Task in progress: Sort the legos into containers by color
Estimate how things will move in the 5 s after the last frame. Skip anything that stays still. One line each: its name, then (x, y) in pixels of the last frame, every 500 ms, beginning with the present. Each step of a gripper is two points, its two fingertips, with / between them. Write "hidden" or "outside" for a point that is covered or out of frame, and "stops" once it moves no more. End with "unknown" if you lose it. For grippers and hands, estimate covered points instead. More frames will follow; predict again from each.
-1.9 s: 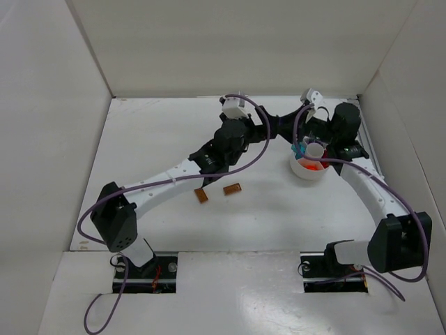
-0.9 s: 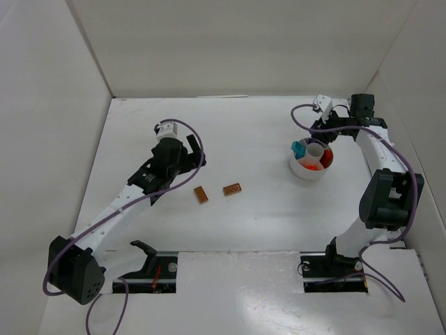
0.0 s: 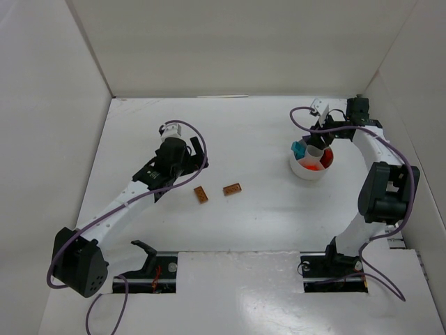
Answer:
brown lego plate: (232, 189) (232, 189) (232, 189) (232, 189) (232, 189) hidden hidden (276, 137) (318, 142) (313, 137) (310, 143)
robot's left gripper: (182, 164)/(206, 157) (181, 164)/(204, 157) (179, 164)/(203, 157) (169, 176)/(191, 164) (164, 194)/(184, 179) (166, 197)/(184, 182) (166, 198)/(185, 183) (168, 198)/(186, 183) (172, 195)/(190, 181) stops
robot's right gripper: (306, 142)/(312, 132) (308, 140)/(310, 137) (313, 137)/(316, 132) (271, 154)/(276, 135) (232, 200)/(227, 184) (229, 198)/(224, 184) (230, 191)/(228, 184) (262, 147)/(264, 139) (314, 142)/(321, 137) (307, 139)/(313, 134) (306, 143)/(312, 138)

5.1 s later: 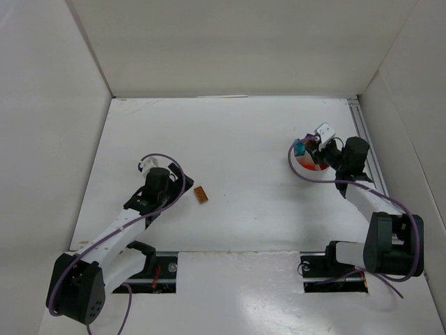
brown lego plate: (310, 145) (311, 147) hidden hidden hidden hidden hidden hidden (315, 154) (315, 154) hidden
brown lego plate: (201, 195) (201, 195) (201, 195) (201, 195) hidden hidden (222, 149) (219, 148) (217, 146) (221, 146) (240, 147)
robot's left gripper: (174, 195)/(192, 180) (175, 196)/(193, 181) (179, 198)/(196, 186) (194, 191)/(206, 185) (197, 195)/(203, 192) (210, 160)/(215, 156) (220, 149)/(224, 144) (216, 149)/(219, 144) (215, 148)/(218, 143) (215, 147)/(219, 142) (200, 155)/(213, 141)
robot's right gripper: (306, 146)/(312, 141) (304, 149)/(315, 139) (308, 146)/(323, 133) (311, 151)/(326, 139) (314, 151)/(329, 139) (285, 163)/(295, 146) (236, 159)/(244, 144) (222, 154)/(230, 141) (215, 154)/(221, 144) (218, 149)/(219, 146) (243, 146)/(245, 143)

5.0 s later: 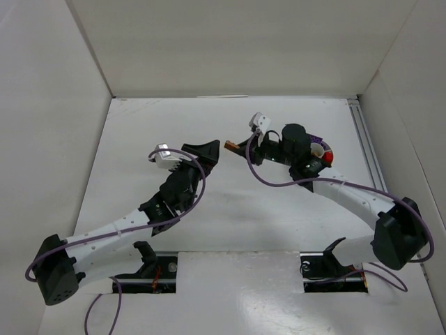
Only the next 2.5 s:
brown lego plate: (232, 147) (314, 151) hidden hidden hidden hidden
robot's left gripper: (205, 153)/(217, 140) (175, 165)/(195, 151) (172, 165)/(192, 152) stops
robot's right gripper: (234, 149)/(236, 146) (312, 137)/(315, 134) (324, 151)/(325, 148) (323, 146)/(324, 143) (319, 150)/(320, 147) (317, 149)/(323, 138)

